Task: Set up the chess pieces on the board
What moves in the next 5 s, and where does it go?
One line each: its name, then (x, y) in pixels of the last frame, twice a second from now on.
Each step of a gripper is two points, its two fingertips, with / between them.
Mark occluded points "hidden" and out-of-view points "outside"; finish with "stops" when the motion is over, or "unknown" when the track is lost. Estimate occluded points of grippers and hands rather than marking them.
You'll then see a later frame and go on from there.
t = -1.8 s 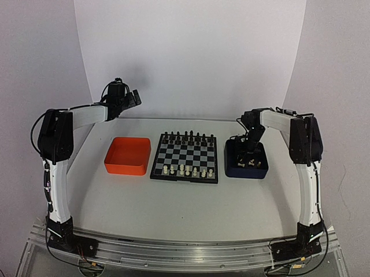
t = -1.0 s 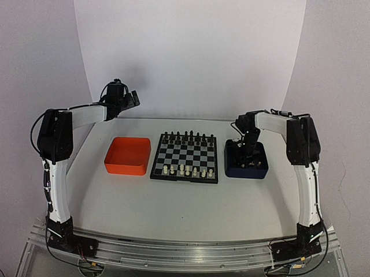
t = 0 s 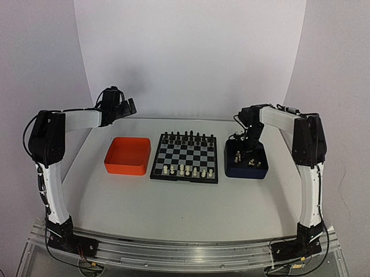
white chess rook: hidden (227, 135) (215, 136) (205, 140) (204, 143) (205, 143) (205, 142) (177, 139) (156, 155) (154, 165) (156, 166)
robot's left gripper: (115, 112)/(133, 105) (114, 105)/(131, 98) (162, 106)/(177, 103) (193, 135)/(205, 134) (198, 140)/(206, 139) (201, 141)/(205, 140) (203, 141)/(204, 141) (179, 135)/(181, 135) (151, 156)/(153, 156) (153, 162)/(154, 163) (156, 165)/(157, 165)
robot's right gripper: (242, 160)/(244, 160) (242, 145)/(244, 145) (212, 135)/(213, 134) (204, 143)/(205, 142) (206, 144)/(207, 143) (205, 144)/(206, 143) (204, 146)/(208, 142) (205, 155)/(217, 143) (213, 155)/(227, 145) (218, 159)/(233, 150) (220, 161)/(235, 151)

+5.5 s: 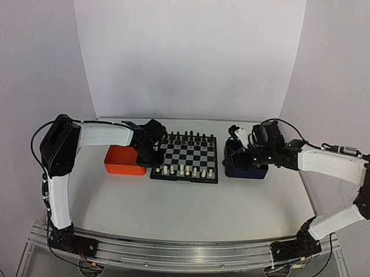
robot's left gripper: (156, 167)/(158, 167) (156, 167)/(158, 168) (155, 168)/(160, 168) (154, 168)/(160, 169) (144, 151)/(164, 152) (149, 146)/(168, 155) (147, 157)/(165, 167) (148, 155)/(166, 165) (148, 158)/(166, 168) stops

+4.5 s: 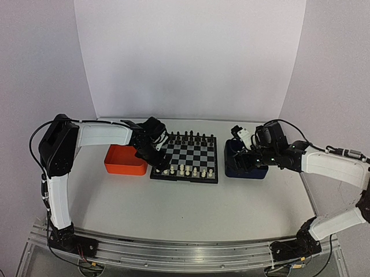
robot's left gripper: (149, 158)/(167, 168) (148, 159)/(167, 168) (148, 158)/(167, 166) (148, 158)/(167, 166) (149, 158)/(168, 165) (148, 157)/(167, 164) (149, 157)/(168, 163) (133, 118)/(156, 117) (120, 118)/(143, 115) (129, 120)/(151, 118) (133, 122)/(154, 121)
robot's right gripper: (226, 163)/(241, 152) (226, 163)/(242, 152) (227, 164)/(242, 153) (227, 163)/(242, 152) (227, 163)/(242, 152) (227, 162)/(243, 151) (227, 162)/(243, 151) (231, 156)/(250, 147) (240, 144)/(259, 145) (239, 146)/(251, 148) (240, 147)/(247, 149)

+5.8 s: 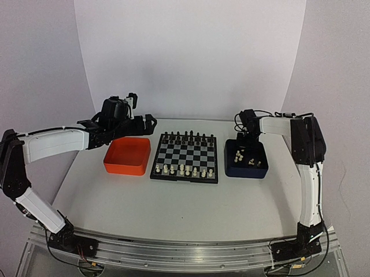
white chess pawn: (243, 149) (247, 147) (226, 150) (216, 160) (212, 166) stops
robot's left gripper: (135, 124)/(155, 122) (137, 125)/(158, 123) (140, 126)/(159, 124) (140, 125)/(160, 124) (140, 125)/(160, 124) stops
robot's right gripper: (243, 148)/(244, 148) (247, 148)/(248, 148) (227, 146)/(228, 146) (213, 160)/(214, 160) (211, 166)/(212, 166) (210, 168)/(211, 167) (209, 168)/(213, 167) (205, 163)/(216, 162) (223, 134)/(240, 135) (234, 149)/(247, 150) (234, 149)/(242, 150)

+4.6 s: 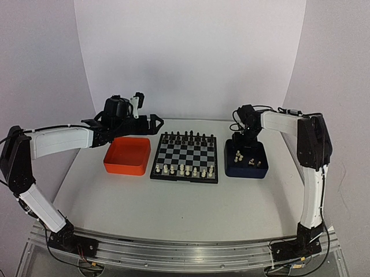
white chess pawn: (238, 153) (238, 153) (238, 153) (237, 153) (238, 151) (244, 142) (223, 130) (199, 120) (187, 114) (183, 113) (182, 114)
white chess pawn: (240, 156) (240, 156) (240, 156) (240, 155) (240, 153) (246, 145) (224, 134) (200, 124) (189, 118) (184, 117) (183, 118)
robot's left gripper: (143, 123)/(162, 122) (143, 124)/(162, 123) (143, 124)/(162, 123) (143, 124)/(162, 123) (143, 124)/(162, 123) (145, 123)/(163, 122) (183, 132)/(195, 133) (190, 133)/(196, 137) (186, 127)/(187, 129) (186, 123)/(186, 124) (186, 123)/(186, 124)
robot's right gripper: (234, 149)/(246, 150) (234, 149)/(242, 150) (236, 150)/(238, 151) (237, 150)/(237, 150) (237, 148)/(238, 148) (245, 137)/(246, 138) (220, 128)/(220, 128) (200, 117)/(201, 118) (191, 112)/(191, 112) (186, 110)/(186, 111) (184, 113)/(184, 114)

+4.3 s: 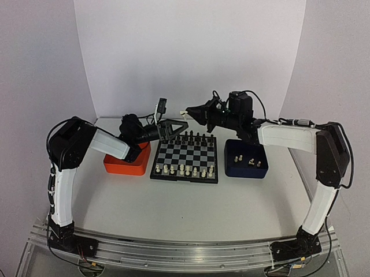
white chess pawn: (183, 113) (182, 113) (182, 114) (181, 115) (181, 116) (181, 115) (182, 114) (181, 115) (189, 117) (200, 129) (206, 152)
white chess pawn: (185, 117) (184, 118) (183, 118) (182, 119) (182, 120) (182, 119) (182, 119) (181, 120) (179, 120) (173, 130) (167, 141)
robot's left gripper: (186, 124)/(186, 125) (186, 123)/(186, 124) (185, 123)/(186, 124) (185, 124)/(185, 125) (184, 123)/(185, 123) (184, 125)/(184, 125) (183, 124)/(184, 124) (183, 123)/(183, 123) (183, 125)/(183, 125) (179, 130)/(180, 130) (166, 148)/(167, 148)
robot's right gripper: (188, 111)/(188, 111) (185, 109)/(185, 110) (184, 112)/(184, 112) (185, 114)/(185, 115) (185, 115)/(185, 116) (186, 114)/(186, 114) (186, 113)/(186, 114) (185, 114)/(185, 114) (186, 114)/(186, 115) (204, 122)/(204, 122) (205, 152)/(205, 152)

